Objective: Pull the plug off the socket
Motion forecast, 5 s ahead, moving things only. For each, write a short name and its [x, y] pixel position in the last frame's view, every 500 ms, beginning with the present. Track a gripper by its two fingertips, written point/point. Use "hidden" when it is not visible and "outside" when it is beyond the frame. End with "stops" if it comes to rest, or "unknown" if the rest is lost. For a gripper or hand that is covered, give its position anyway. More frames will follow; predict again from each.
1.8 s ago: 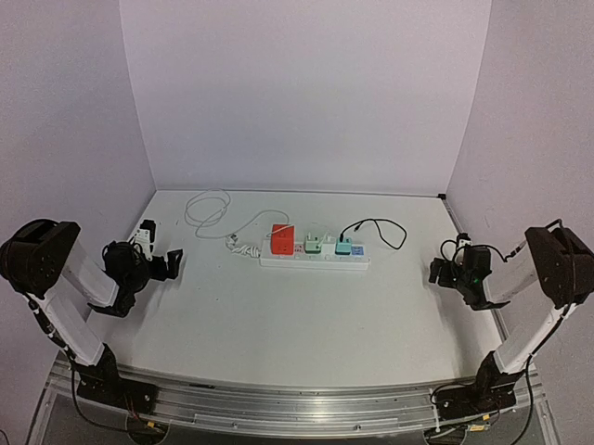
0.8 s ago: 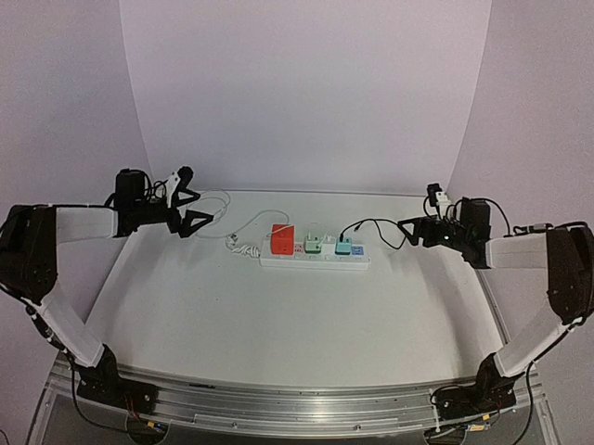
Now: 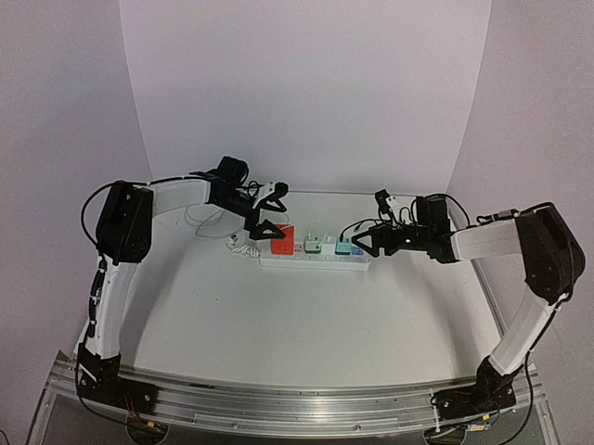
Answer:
robot's left gripper: [286, 209]/[285, 234] [287, 219]/[284, 243] [286, 223]/[283, 242] [287, 230]/[285, 247] stops
robot's right gripper: [353, 239]/[368, 231] [347, 243]/[362, 235] [342, 240]/[357, 230] [341, 239]/[357, 231] [349, 238]/[367, 239] [358, 246]/[368, 251] stops

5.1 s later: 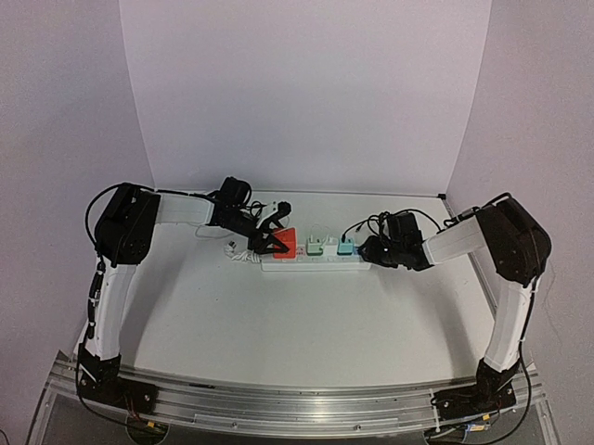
red cube plug: [284, 243] [284, 245] [284, 245] [284, 245] [284, 245] [284, 246] [284, 247] [286, 247] [286, 248] [286, 241] [285, 226]
robot's left gripper: [288, 233]/[288, 248] [288, 235]/[288, 250] [287, 235]/[287, 250] [287, 235]/[287, 250] [287, 235]/[287, 250] [288, 236]/[287, 251] [287, 237]/[288, 251] [289, 235]/[290, 250] [290, 235]/[290, 250] [289, 234]/[290, 248] [293, 204]/[292, 220]
robot's right gripper: [358, 251]/[367, 253] [360, 239]/[372, 240] [305, 252]/[317, 248] [294, 260]/[300, 258] [296, 261]/[301, 259] [295, 261]/[299, 260] stops

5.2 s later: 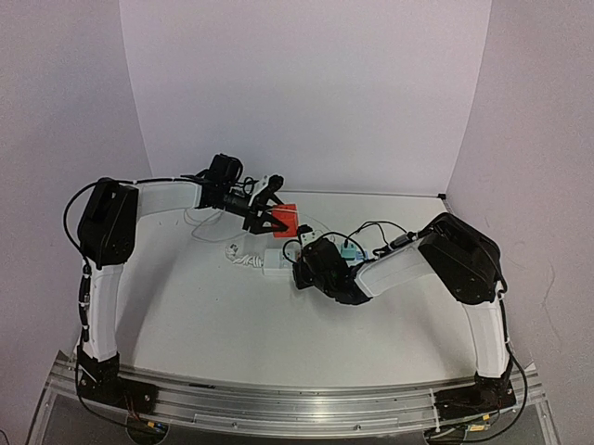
red cube plug: [285, 221] [274, 234] [270, 231] [272, 229] [270, 226] [267, 223] [269, 224] [273, 232] [283, 253] [306, 269] [407, 182]
robot's left gripper: [289, 210]/[288, 226] [276, 228]/[272, 243] [273, 224]/[274, 233] [273, 223]/[278, 225] [273, 220]/[278, 220] [270, 218]/[276, 218] [270, 218]/[276, 217] [274, 219]/[281, 219] [273, 211]/[279, 212] [273, 204]/[277, 209] [272, 204]/[275, 211]
robot's right gripper: [299, 264]/[302, 263] [296, 265]/[301, 263] [282, 276]/[304, 263] [260, 248]/[289, 235] [259, 235]/[282, 227] [259, 230]/[278, 224] [259, 230]/[279, 224] [265, 241]/[283, 234] [272, 259]/[290, 250] [304, 278]/[320, 272] [400, 181]/[418, 185]

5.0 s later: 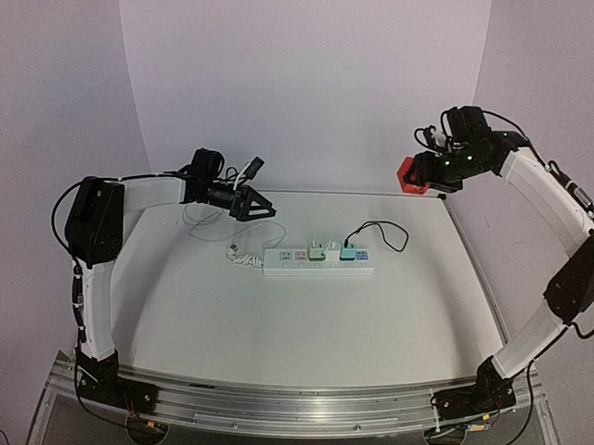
red cube plug: [414, 176] [439, 224] [432, 239] [428, 236] [427, 235] [427, 235] hidden [427, 235] stops
robot's left gripper: [272, 204]/[275, 211] [271, 206]/[274, 215] [271, 202]/[273, 214] [274, 202]/[275, 216] [291, 200]/[290, 222] [317, 233]/[316, 257] [318, 236]/[320, 253] [319, 246]/[320, 256] stops
robot's right gripper: [406, 180]/[425, 184] [426, 229]/[443, 229] [421, 240]/[437, 241] [414, 239]/[438, 240] [418, 209]/[445, 211] [366, 226]/[385, 229] [345, 239]/[356, 243] [337, 255]/[345, 259] [331, 262]/[336, 263] stops

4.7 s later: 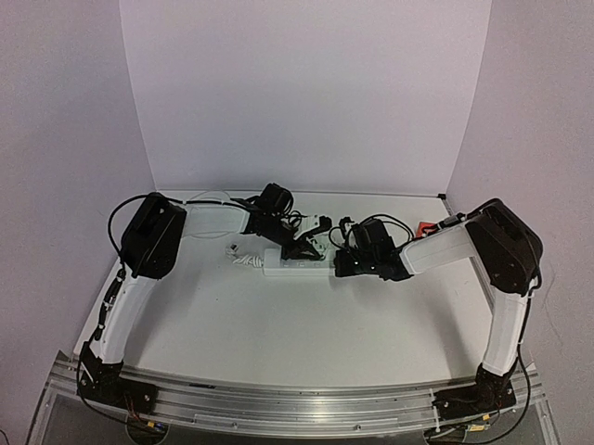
green plug adapter: [316, 251] [316, 250] [316, 245] [317, 238] [319, 234] [319, 231] [314, 226] [313, 225] [312, 225] [311, 224] [316, 236]
robot's left gripper: [319, 249]/[320, 256] [318, 248]/[318, 254] [319, 240]/[320, 246] [320, 237]/[321, 242] [319, 233]/[322, 235] [318, 231]/[321, 232] [316, 225]/[319, 225] [315, 225]/[317, 224] [314, 225]/[317, 224] [313, 224]/[317, 223] [306, 221]/[316, 220]
robot's right gripper: [336, 261]/[336, 261] [335, 260]/[335, 260] [335, 261]/[335, 261] [335, 260]/[335, 260] [331, 254]/[339, 253] [323, 237]/[337, 233] [313, 228]/[330, 221] [307, 238]/[325, 228] [304, 230]/[317, 223] [305, 228]/[316, 223] [311, 241]/[322, 236]

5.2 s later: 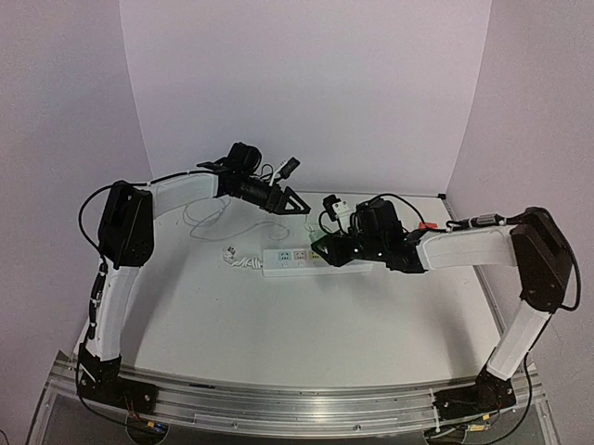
green plug adapter: [318, 240] [331, 248] [364, 206] [433, 221] [453, 239] [440, 262] [436, 269] stops
robot's left gripper: [300, 208]/[310, 209] [294, 194]/[300, 199] [293, 197]/[297, 205] [292, 194]/[294, 204] [288, 187]/[290, 200] [287, 189]/[289, 201] [287, 189]/[289, 201] [282, 204]/[283, 221] [272, 245]/[270, 272] [273, 235]/[273, 264] [275, 250]/[270, 279]
robot's right gripper: [314, 246]/[324, 241] [325, 253]/[334, 249] [359, 213]/[368, 212] [437, 217]/[448, 221] [447, 247]/[458, 250] [428, 276]/[439, 277] [428, 276]/[438, 277] [426, 276]/[447, 276] [405, 236]/[426, 235] [378, 216]/[397, 219] [375, 221]/[393, 225]

